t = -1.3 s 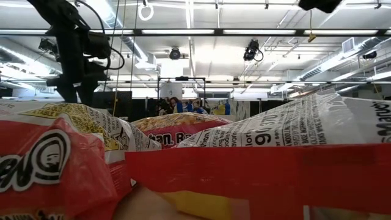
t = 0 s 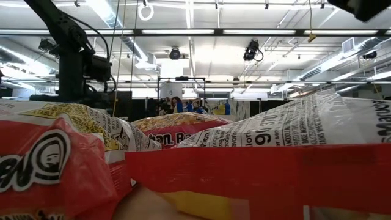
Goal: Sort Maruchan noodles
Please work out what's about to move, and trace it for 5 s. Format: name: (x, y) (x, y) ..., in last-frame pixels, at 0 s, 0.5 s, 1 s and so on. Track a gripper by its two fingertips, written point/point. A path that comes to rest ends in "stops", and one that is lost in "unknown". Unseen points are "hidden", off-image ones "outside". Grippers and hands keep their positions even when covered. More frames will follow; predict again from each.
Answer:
green and pink ramen packet: hidden hidden hidden (100, 96) (93, 103) (93, 114) (95, 118) stops
green and pink ramen packet: (181, 133) (181, 133) (181, 133) (181, 133) (181, 133) (181, 133) (181, 133) (181, 133) (181, 133) (181, 133) (176, 126)
white bin with handle slot: (82, 126) (83, 126) (83, 126) (84, 126) (84, 126) (89, 126) stops
robot's left gripper: (60, 131)/(81, 130) (71, 133)/(79, 133) (83, 99)/(85, 100) (101, 84)/(100, 86) (91, 93)/(90, 95) (98, 103)/(98, 105) (96, 105)/(94, 112) (96, 86)/(95, 96) (130, 65)/(137, 59) (198, 86)/(206, 77) (190, 138)/(185, 120)
robot's right gripper: outside/(369, 20) outside/(360, 38) outside outside/(260, 13) outside/(281, 10) outside outside outside/(230, 5) outside outside/(347, 7) outside

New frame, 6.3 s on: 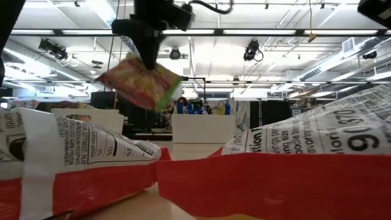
green and pink ramen packet: (141, 82) (110, 63) (86, 91) (97, 105) (100, 114) (102, 116) (98, 120) (98, 122) (98, 122) (97, 123) (93, 122)
white bin with handle slot: (88, 126) (88, 126) (88, 126) (89, 126) (96, 126) (98, 126) (98, 126) (98, 126) (98, 127) (97, 127) (88, 127)
robot's left gripper: (150, 71)/(149, 71) (110, 48)/(110, 49) (90, 83)/(90, 83) (102, 92)/(101, 93) (108, 103)/(108, 106) (103, 79)/(108, 85) (81, 104)/(92, 107) (99, 117)/(108, 116) (93, 132)/(101, 133) (92, 131)/(110, 132) (79, 133)/(99, 136)

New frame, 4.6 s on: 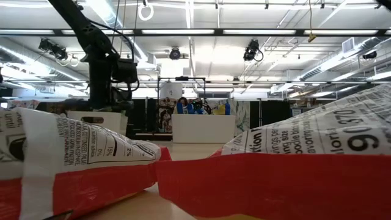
green and pink ramen packet: (97, 123) (92, 121) (87, 120) (84, 119) (80, 116) stops
white bin with handle slot: (97, 127) (86, 127) (75, 127) (68, 126) (56, 125) (52, 125) stops
red and white ramen packet: (305, 166) (305, 166) (305, 166) (305, 166) (305, 166) (305, 166) (305, 166) (305, 166) (306, 166) (307, 167) (344, 171)
robot's left gripper: (92, 132)/(110, 132) (71, 130)/(90, 135) (44, 115)/(60, 124) (43, 110)/(64, 116) (4, 96)/(26, 104) (97, 56)/(111, 45) (97, 13)/outside (97, 8)/outside outside (139, 8)/outside (181, 83)/(166, 101)
robot's right gripper: outside outside/(376, 25) (376, 17)/(316, 43) outside/(339, 45) (371, 66)/(339, 72) (299, 101)/(299, 93) (300, 125)/(308, 120) (297, 142)/(306, 139) (368, 124)/(361, 129) outside/(381, 140) (250, 123)/(241, 118)

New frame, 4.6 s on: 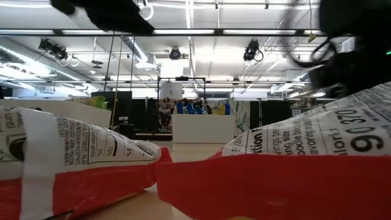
green and pink ramen packet: hidden (185, 136) (185, 136) (185, 136) (185, 136) (183, 137) (172, 122) (162, 50) hidden hidden hidden
red and white ramen packet: (307, 167) (353, 172) stops
robot's left gripper: (152, 30)/(139, 14) (182, 85)/(163, 106) (177, 91)/(169, 105) (155, 85)/(154, 97) (193, 106)/(201, 120) (193, 139)/(194, 160) (183, 118)/(182, 118) (123, 37)/(123, 36) outside outside outside
robot's right gripper: (370, 155)/(353, 148) (250, 108)/(241, 106) (253, 41)/(249, 46) outside outside outside outside outside outside outside outside

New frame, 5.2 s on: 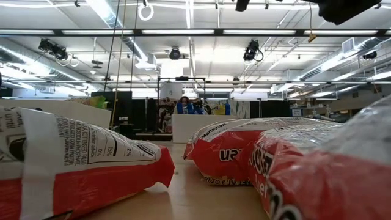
green and pink ramen packet: hidden (223, 2) (229, 86) (210, 61) (192, 36) (189, 24) (190, 16) (190, 8) (178, 8) (162, 11) (145, 13)
robot's left gripper: outside outside (220, 22)/(220, 13) (224, 50)/(226, 46) (207, 40)/(207, 35) outside outside outside (173, 17)/(169, 4) (171, 39)/(166, 33) (154, 29)/(150, 26)
robot's right gripper: outside (219, 17)/(220, 22) (243, 108)/(242, 105) (228, 76)/(227, 76) (223, 66)/(221, 67) (200, 18)/(203, 30) outside outside/(193, 3) (185, 31)/(185, 32) (172, 30)/(172, 32) (182, 20)/(181, 24)

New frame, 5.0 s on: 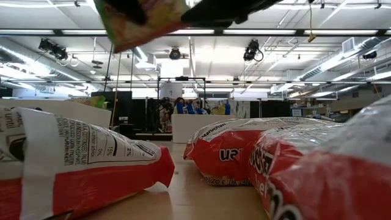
green and pink ramen packet: (145, 13) (61, 37) (51, 69) (68, 91) (84, 99) (77, 107) (57, 103) (53, 113) (53, 120) stops
white bin with handle slot: (52, 125) (52, 125) (53, 125) (61, 125) (75, 125) (75, 126) (57, 126) stops
robot's left gripper: (154, 29)/(150, 26) (57, 48)/(49, 46) (50, 92)/(42, 94) (74, 100)/(68, 100) (96, 119)/(95, 121) (72, 121)/(74, 125) (54, 98)/(54, 105) (55, 101)/(54, 109) (49, 94)/(47, 102) (90, 27)/(79, 17) outside
robot's right gripper: (182, 20)/(181, 24) (212, 61)/(208, 63) (204, 59)/(203, 63) (202, 56)/(200, 60) (173, 74)/(175, 76) (120, 100)/(128, 98) (105, 105)/(115, 102) (92, 102)/(106, 102) (100, 91)/(117, 92) (338, 40)/(313, 56) outside

